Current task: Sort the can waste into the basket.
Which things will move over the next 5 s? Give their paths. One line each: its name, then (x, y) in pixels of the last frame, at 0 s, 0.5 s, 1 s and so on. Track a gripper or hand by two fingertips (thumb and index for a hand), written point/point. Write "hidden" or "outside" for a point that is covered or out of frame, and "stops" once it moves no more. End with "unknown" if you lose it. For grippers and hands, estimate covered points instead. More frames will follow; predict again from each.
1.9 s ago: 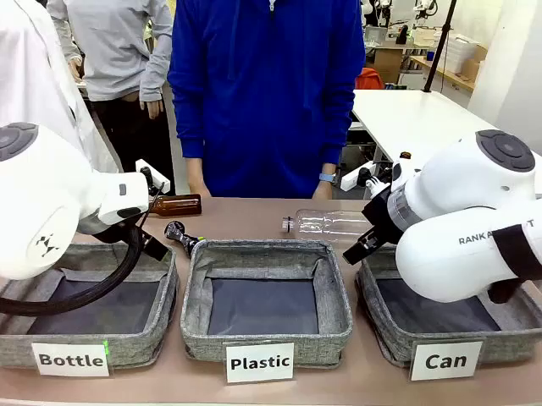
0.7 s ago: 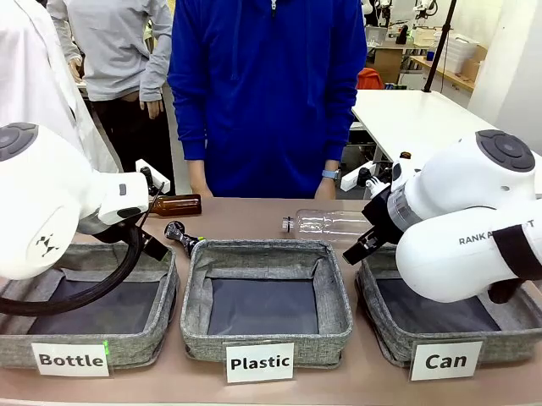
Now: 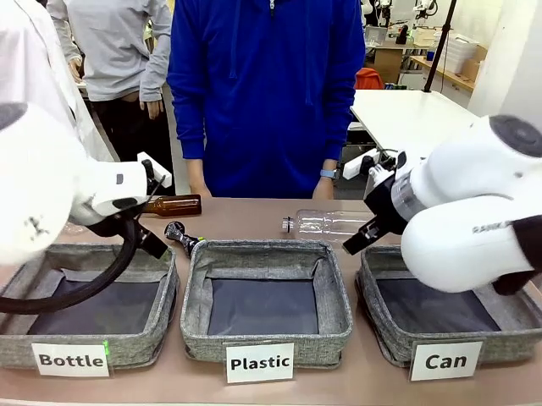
brown glass bottle: (167, 206) (167, 206) (167, 206) (167, 206) (167, 206) (183, 197) (211, 182) (222, 173) (175, 189) (101, 278) (90, 300)
hand on the left: (212, 200)/(205, 211) (212, 200)/(205, 210) (212, 200)/(205, 210) (215, 190)/(215, 199) (197, 188)/(199, 201) (193, 183)/(200, 198) (208, 172)/(226, 185) (211, 174)/(240, 173) (160, 187)/(191, 200) (124, 255)/(101, 279) (132, 267)/(107, 290)
robot's left gripper: (161, 257)/(132, 236) (108, 216)/(84, 213) outside outside outside stops
robot's right gripper: (374, 229)/(345, 249) (416, 222)/(384, 225) outside outside outside outside outside outside/(510, 184) outside/(516, 183) (533, 183)/(490, 177) (504, 196)/(466, 192)

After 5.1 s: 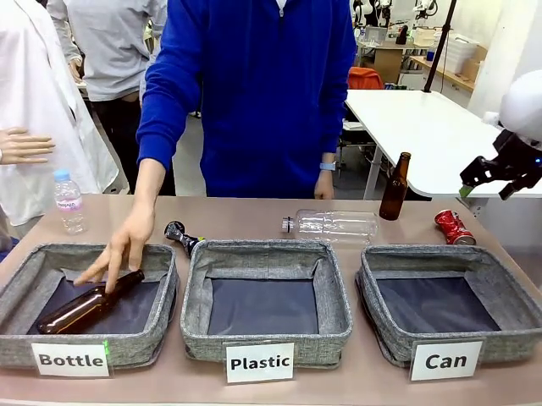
crushed red can: (455, 230) (455, 230) (455, 230) (455, 230) (455, 230) (452, 231) (462, 226) (494, 214) (523, 247) (499, 277) (497, 270)
large clear plastic bottle: (331, 226) (331, 226) (331, 226) (331, 226) (331, 226) (331, 226) (331, 226) (331, 226) (331, 226) (331, 228) (306, 191)
hand on the left: (134, 269)/(108, 292) (245, 173)/(238, 180) (222, 196)/(217, 207) (200, 197)/(195, 208) (203, 197)/(197, 209) (212, 197)/(206, 208) (219, 197)/(213, 208) (223, 197)/(217, 207) (226, 197)/(219, 207) (230, 198)/(224, 209) (230, 198)/(224, 209)
hand on the right: (315, 197)/(321, 207) (333, 200)/(339, 210) (320, 200)/(327, 211) (306, 200)/(313, 211) (306, 200)/(313, 211) (309, 199)/(316, 207) (308, 196)/(316, 206) (299, 192)/(312, 211) (293, 208)/(315, 238) (293, 211)/(318, 239) (320, 179)/(300, 211)
robot's right gripper: (500, 198)/(462, 194) (488, 212)/(453, 208) (474, 226)/(441, 221) (464, 235)/(432, 229) (447, 238)/(443, 237) (448, 236)/(444, 235) (450, 235)/(440, 234) (472, 207)/(461, 206) (520, 253)/(520, 259) (485, 280)/(494, 293) (480, 263)/(497, 289)

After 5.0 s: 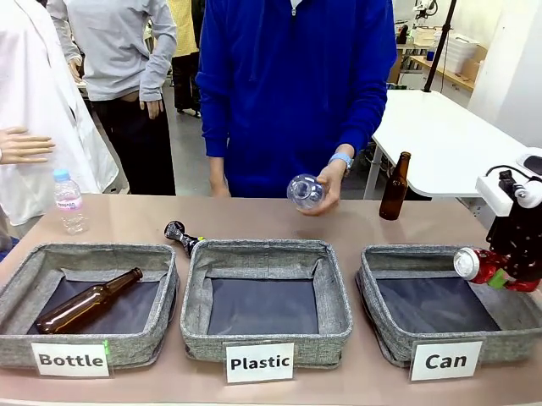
crushed red can: (497, 270) (453, 318) stops
large clear plastic bottle: (306, 191) (293, 178) (290, 198) (290, 236) (274, 310) stops
hand on the left: (230, 198)/(224, 209) (228, 197)/(221, 208) (224, 195)/(218, 206) (223, 193)/(217, 204) (220, 195)/(214, 206) (213, 196)/(207, 207) (207, 197)/(202, 209) (201, 198)/(197, 210) (198, 198)/(194, 211) (205, 199)/(201, 211) (218, 199)/(213, 211)
hand on the right: (320, 179)/(300, 211) (329, 189)/(292, 204) (342, 205)/(300, 229) (345, 221)/(310, 256) (339, 210)/(309, 236) (299, 180)/(287, 176) (303, 188)/(298, 190) (306, 196)/(309, 203) (309, 200)/(316, 211) (317, 197)/(323, 205) (372, 174)/(398, 184)
robot's left gripper: outside outside outside outside outside outside outside outside (145, 222)/(118, 220) (125, 230)/(101, 232) (155, 233)/(124, 226)
robot's right gripper: (480, 263)/(497, 289) (475, 259)/(492, 289) (475, 254)/(486, 279) (518, 214)/(528, 195) (527, 209)/(538, 175) (524, 209)/(533, 177) stops

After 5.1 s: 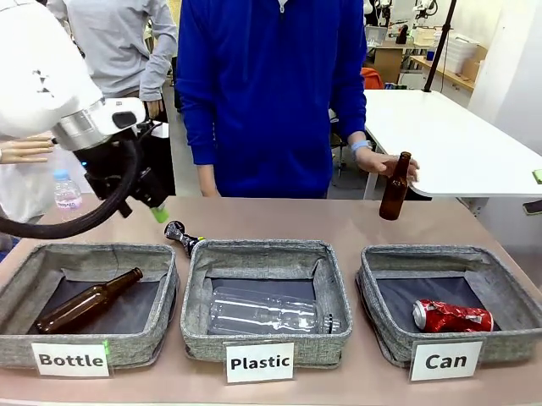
brown glass bottle: (395, 188) (387, 185) (343, 168) (298, 147) (290, 149) (259, 172) (186, 228) (133, 275) (135, 287) (136, 299) (132, 301)
hand on the left: (221, 200)/(215, 211) (218, 199)/(213, 211) (221, 198)/(215, 210) (237, 186)/(234, 199) (269, 151)/(272, 174) (262, 162)/(254, 186) (205, 215)/(174, 234) (174, 236)/(137, 253) (206, 207)/(182, 219) (238, 178)/(227, 185) (217, 189)/(211, 198)
hand on the right: (385, 168)/(416, 178) (388, 185)/(398, 192) (339, 166)/(353, 183) (286, 139)/(303, 165) (284, 152)/(297, 172) (303, 183)/(311, 192) (329, 197)/(335, 205) (327, 197)/(333, 205) (323, 198)/(329, 207) (319, 199)/(325, 209) (311, 199)/(317, 209)
robot's left gripper: (161, 224)/(129, 218) (183, 208)/(153, 197) (193, 224)/(183, 205) (165, 227)/(190, 208) (156, 217)/(180, 198) (152, 207)/(173, 187) outside outside outside outside (81, 199)/(109, 173)

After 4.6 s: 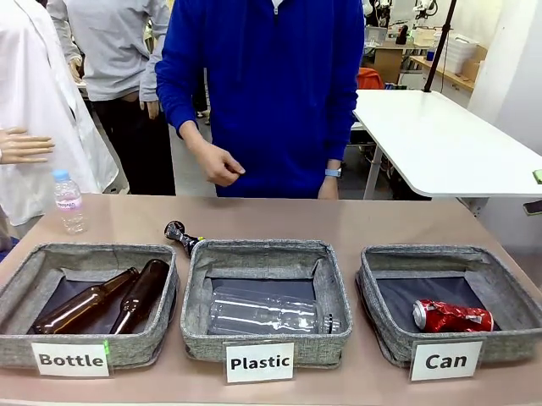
crushed black can: (186, 240) (186, 240) (186, 240) (186, 240) (186, 240) (189, 236) (193, 232) (161, 224) (107, 214) (42, 196) (27, 205)
small water bottle with blue cap: (69, 202) (69, 202) (69, 202) (69, 202) (69, 202) (74, 200) (79, 197) (123, 190) (193, 178) (243, 177) (256, 216)
hand on the left: (244, 172)/(236, 178) (211, 193)/(205, 203) (209, 196)/(203, 206) (216, 195)/(209, 203) (135, 186)/(123, 188) (114, 194)/(104, 186) (92, 202)/(85, 184) (129, 194)/(122, 182) (205, 175)/(198, 179) (257, 161)/(248, 180) (261, 172)/(253, 198)
hand on the right: (318, 200)/(324, 209) (309, 199)/(315, 210) (307, 200)/(314, 211) (308, 201)/(315, 212) (315, 202)/(321, 213) (317, 202)/(323, 213) stops
robot's left gripper: outside (103, 201)/(129, 176) (162, 208)/(184, 187) (175, 231)/(197, 210) (174, 246)/(195, 226) (185, 252)/(192, 245) (188, 248)/(190, 247) (200, 210)/(200, 210) (220, 220)/(220, 220) (39, 237)/(39, 237) (30, 237)/(30, 237)

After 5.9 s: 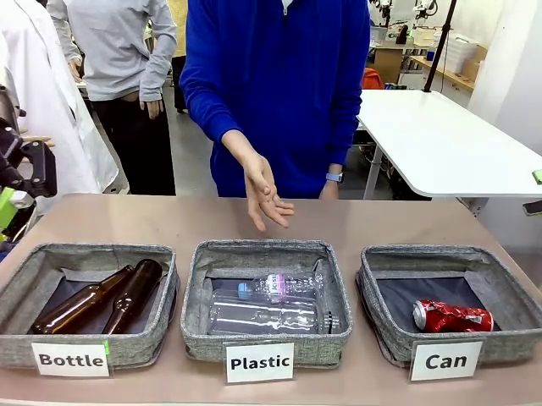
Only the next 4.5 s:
crushed black can: (1, 222) (30, 214) (46, 214) (165, 197) (285, 180) (363, 198) (430, 224) (473, 246) (458, 278) (433, 314)
hand on the left: (268, 192)/(263, 230) (249, 194)/(241, 216) (218, 198)/(212, 207) (211, 198)/(205, 209) (203, 199)/(198, 210) (210, 198)/(205, 210) (221, 198)/(216, 209) (229, 198)/(223, 209) stops
hand on the right: (319, 200)/(325, 211) (312, 200)/(319, 211) (306, 200)/(313, 211) (307, 200)/(314, 211) (308, 200)/(315, 211) (315, 201)/(321, 212) (323, 201)/(329, 212) (331, 202)/(336, 213) (335, 204)/(340, 215) (335, 206)/(340, 217)
robot's left gripper: outside (85, 229)/(85, 229) (62, 251)/(62, 251) (65, 244)/(65, 244) (264, 201)/(264, 201) (426, 249)/(426, 249) (479, 272)/(479, 272) (472, 280)/(478, 260) (461, 280)/(472, 251) (434, 262)/(446, 230)
robot's right gripper: (525, 210)/(534, 178) (525, 210)/(535, 178) (525, 210)/(535, 178) (525, 210)/(535, 178) (525, 210)/(535, 178) outside outside outside stops

